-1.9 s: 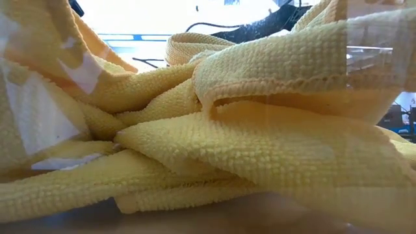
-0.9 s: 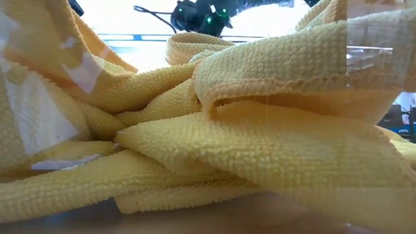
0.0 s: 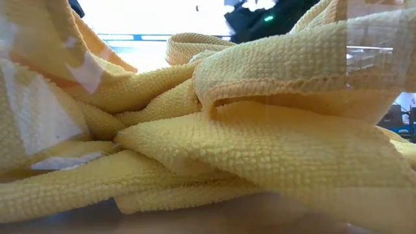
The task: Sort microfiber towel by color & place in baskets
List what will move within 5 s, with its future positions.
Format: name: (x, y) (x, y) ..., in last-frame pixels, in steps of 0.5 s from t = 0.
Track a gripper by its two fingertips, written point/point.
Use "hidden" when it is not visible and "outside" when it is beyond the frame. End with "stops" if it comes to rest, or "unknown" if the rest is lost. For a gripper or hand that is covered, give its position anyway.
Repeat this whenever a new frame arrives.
yellow microfiber towel: (404, 148) (404, 148) (404, 148) (404, 148) (408, 155) hidden hidden hidden (170, 47) (175, 68) (176, 79)
right gripper: outside outside outside (374, 144)/(385, 140) (380, 150)/(391, 148) outside outside outside outside outside (153, 75)/(172, 75)

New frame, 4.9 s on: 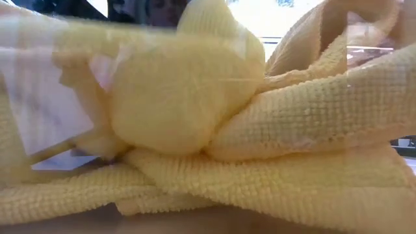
yellow microfiber towel: (179, 84) (166, 55) stops

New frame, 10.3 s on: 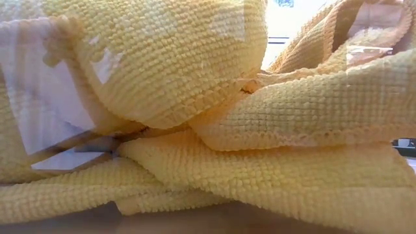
yellow microfiber towel: (166, 55) (166, 55) (166, 55) (166, 55) (168, 55) (162, 78) (143, 83) (151, 68) stops
yellow microfiber towel: hidden hidden hidden (306, 3) (302, 33) (273, 45) (266, 53) (263, 29) stops

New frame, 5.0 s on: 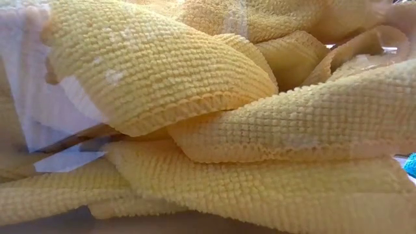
yellow microfiber towel: (151, 68) (151, 68) (151, 68) (151, 68) (151, 68) (151, 68) (151, 68) (169, 112) (200, 111) (195, 88) (195, 88)
yellow microfiber towel: (263, 29) (263, 29) (263, 29) (263, 29) (263, 29) (263, 29) (263, 29) (282, 51) (302, 48) (299, 33) (299, 33)

